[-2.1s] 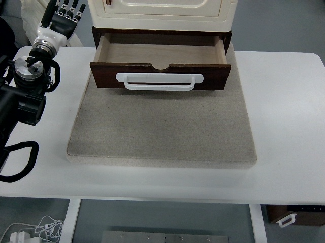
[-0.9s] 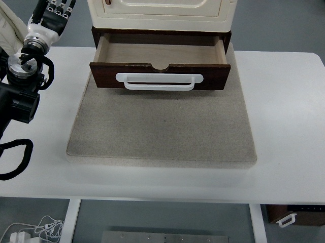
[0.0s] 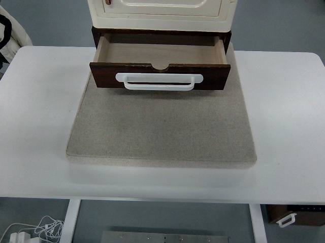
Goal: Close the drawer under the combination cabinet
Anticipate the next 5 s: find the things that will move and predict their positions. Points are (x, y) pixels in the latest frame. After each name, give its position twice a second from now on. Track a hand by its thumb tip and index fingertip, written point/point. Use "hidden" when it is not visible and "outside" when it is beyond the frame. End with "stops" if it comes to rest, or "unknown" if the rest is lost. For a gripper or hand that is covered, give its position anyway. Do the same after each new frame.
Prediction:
black and white robot hand: outside outside outside outside outside (206, 123)/(246, 71) (181, 163)/(216, 130) (157, 164)/(189, 138) (152, 151)/(182, 128) (150, 137)/(177, 113) (150, 124)/(175, 99)

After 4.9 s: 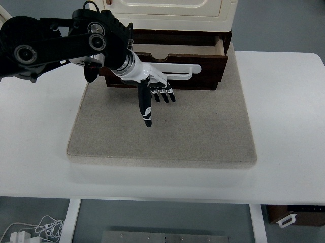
dark wooden drawer with white handle: (161, 59) (161, 55) (161, 52) (161, 48) stops
black and white robot hand: (149, 125)/(174, 100) (157, 118)/(178, 92) (162, 108)/(179, 81) (159, 97)/(172, 74) (170, 100)/(187, 75) (204, 80)/(230, 46) (230, 46)/(261, 1) outside outside outside outside

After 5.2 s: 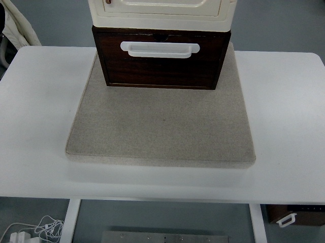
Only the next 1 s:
black and white robot hand: outside (30, 0)/(43, 0) (45, 1)/(53, 0)

